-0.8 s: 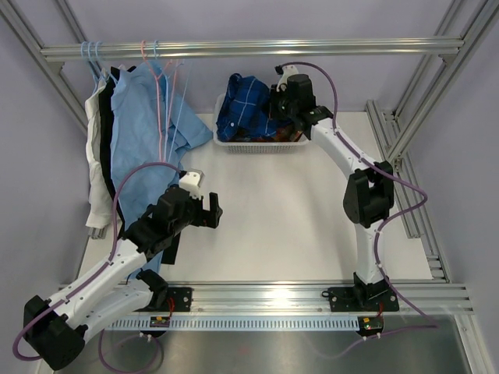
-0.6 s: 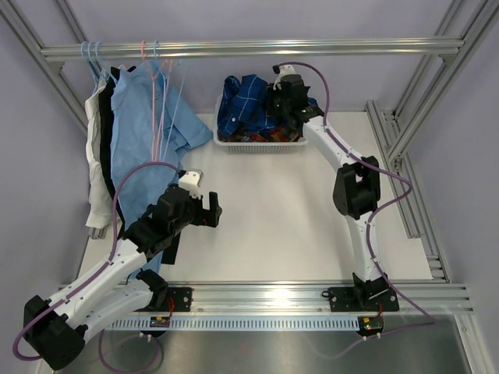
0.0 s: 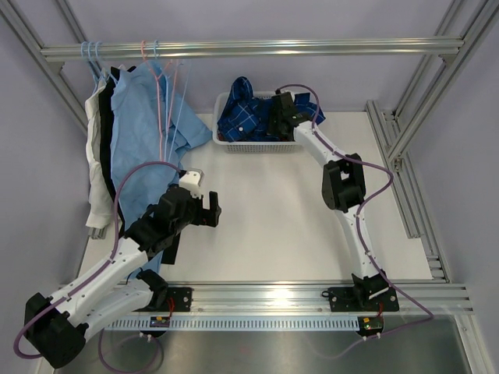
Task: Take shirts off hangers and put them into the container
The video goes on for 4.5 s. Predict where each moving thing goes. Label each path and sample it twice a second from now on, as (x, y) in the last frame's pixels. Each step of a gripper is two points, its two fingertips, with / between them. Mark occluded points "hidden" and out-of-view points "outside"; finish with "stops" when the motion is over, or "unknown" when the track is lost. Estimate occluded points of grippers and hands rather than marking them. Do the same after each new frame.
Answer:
robot's left gripper: (194, 204)/(220, 209) (194, 204)/(220, 209) (196, 204)/(221, 210) (196, 204)/(221, 210) (196, 206)/(221, 211) (195, 206)/(221, 211) (194, 207)/(220, 212) (194, 203)/(220, 207) (188, 197)/(215, 200) (163, 201)/(191, 202)
robot's right gripper: (270, 133)/(271, 133) (272, 116)/(288, 117) (313, 123)/(329, 134) (309, 115)/(319, 129) (310, 117)/(310, 117) (276, 111)/(276, 111) (282, 138)/(288, 139) (286, 111)/(303, 113) (299, 127)/(324, 129) (343, 151)/(374, 153)

